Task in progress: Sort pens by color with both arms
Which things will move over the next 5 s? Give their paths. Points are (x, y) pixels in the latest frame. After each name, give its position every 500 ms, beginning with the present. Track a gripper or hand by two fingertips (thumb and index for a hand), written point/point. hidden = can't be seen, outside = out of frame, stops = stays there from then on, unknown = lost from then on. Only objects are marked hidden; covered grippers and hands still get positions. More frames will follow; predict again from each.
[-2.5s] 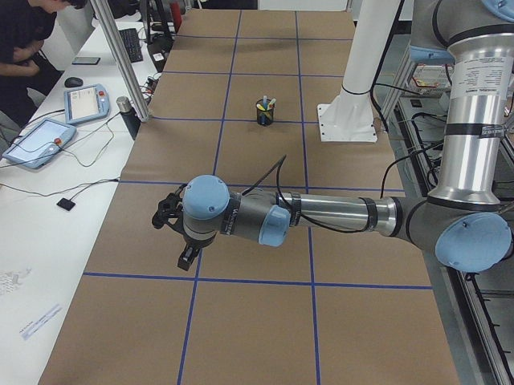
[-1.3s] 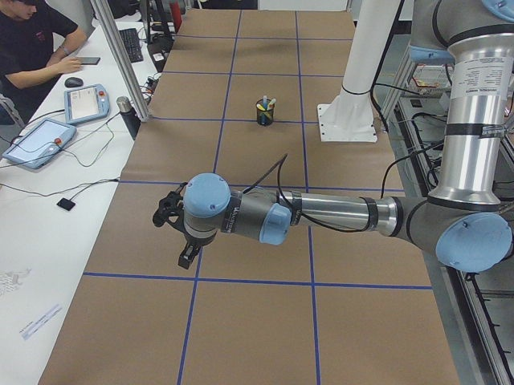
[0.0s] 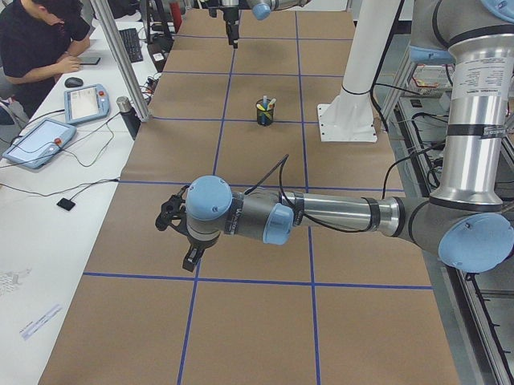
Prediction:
robot's right gripper: (236, 49)/(232, 46) (238, 63)/(235, 62) (241, 78)/(239, 76) (250, 88)/(247, 85) (259, 95)/(257, 92) (263, 99)/(261, 96) (266, 100)/(264, 98) stops

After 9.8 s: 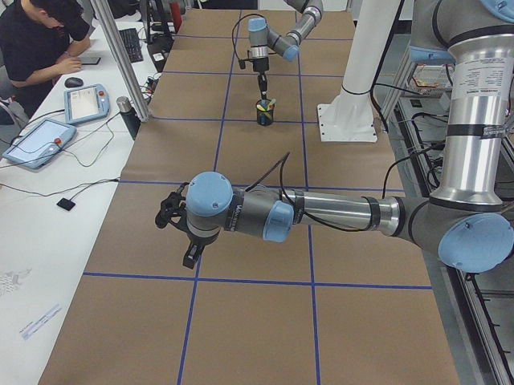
blue marker pen: (265, 109) (264, 107) (261, 99) (256, 87) (245, 84) (233, 83) (226, 85) (224, 91) (222, 96) hidden hidden
human hand on the left: (79, 59)/(83, 65) (79, 59)/(83, 65) (79, 59)/(83, 65) (79, 59)/(83, 65) (79, 59)/(83, 65) (79, 59)/(83, 65) (75, 53)/(79, 59) (66, 42)/(70, 47) (57, 31)/(62, 34) (61, 36)/(65, 39) (67, 44)/(71, 48)
human hand on the right: (62, 56)/(58, 63) (62, 56)/(58, 63) (62, 56)/(58, 63) (62, 56)/(58, 63) (62, 56)/(58, 63) (62, 56)/(58, 63) (60, 59)/(57, 66) (57, 66)/(56, 73) (54, 72)/(55, 80) stops
robot's left gripper: (193, 260)/(207, 232) (193, 260)/(207, 232) (193, 260)/(207, 232) (193, 259)/(207, 231) (193, 258)/(207, 229) (194, 255)/(208, 227) (195, 252)/(209, 224) (196, 251)/(210, 223) (196, 250)/(210, 223) (198, 238)/(211, 212) (212, 189)/(220, 166)
robot's right gripper: (264, 101)/(264, 100) (264, 99)/(264, 99) (263, 91)/(262, 91) (258, 80)/(258, 79) (246, 70)/(246, 70) (234, 73)/(235, 72) (228, 81)/(229, 80) (226, 88)/(227, 87) (228, 93)/(228, 91) (227, 95)/(228, 93) (230, 97)/(230, 92)

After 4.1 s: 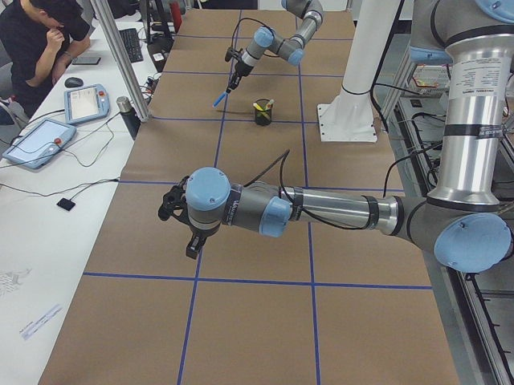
blue marker pen: (222, 97) hidden hidden hidden (227, 106) stops
human hand on the left: (55, 30)/(60, 32) (61, 38)/(66, 41) (68, 46)/(72, 49) (73, 53)/(78, 57) (76, 57)/(80, 62) stops
human hand on the right: (53, 73)/(55, 81) (54, 72)/(55, 81) (55, 72)/(55, 80) (57, 70)/(55, 79) (60, 60)/(57, 67) (62, 56)/(58, 63) stops
robot's left gripper: (196, 250)/(210, 223) (200, 231)/(212, 205) (213, 183)/(221, 160) (224, 148)/(229, 126) (230, 123)/(233, 103) (248, 112)/(251, 94) (262, 111)/(264, 94) (259, 114)/(262, 98) (262, 114)/(265, 100) (267, 114)/(269, 101) (268, 114)/(270, 103)
robot's right gripper: (228, 93)/(228, 91) (228, 95)/(228, 93) (230, 97)/(231, 92) (229, 88)/(230, 82) (227, 76)/(228, 70) (226, 73)/(227, 67) stops

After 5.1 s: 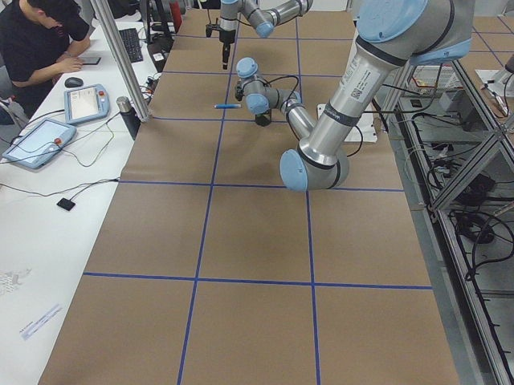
robot's left gripper: (268, 114)/(270, 103) (268, 111)/(269, 103) (268, 111)/(269, 105) (269, 110)/(269, 106) (269, 109)/(270, 105) (273, 101)/(273, 98) (265, 92)/(265, 88) (251, 87)/(252, 83) (237, 83)/(237, 79) (232, 91)/(231, 87) (227, 94)/(227, 91)

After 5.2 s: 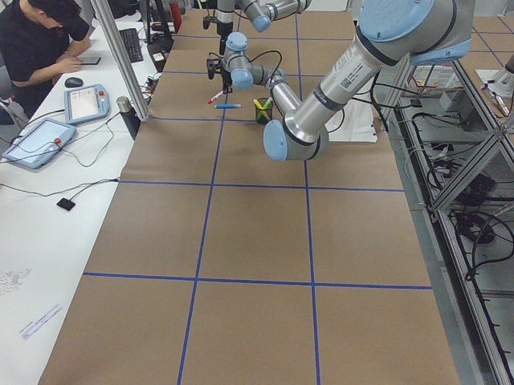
white marker with red cap: (218, 95) (216, 98) (215, 100) (218, 105) (223, 110) (224, 112) (224, 112) hidden hidden hidden hidden
robot's left gripper: (225, 94)/(225, 91) (221, 98)/(221, 95) (222, 99)/(222, 96) (228, 102)/(228, 99) (229, 101)/(229, 96) (227, 102)/(228, 97) (223, 113)/(224, 106) (219, 122)/(221, 115) (216, 126)/(218, 120) stops
robot's right gripper: (223, 63)/(225, 56) (223, 62)/(225, 55) (223, 62)/(225, 55) (223, 62)/(225, 55) (223, 62)/(225, 55) (223, 66)/(225, 58) (227, 70)/(227, 64) (242, 80)/(240, 74) (258, 93)/(255, 86) (265, 95)/(262, 88) (265, 97)/(262, 90)

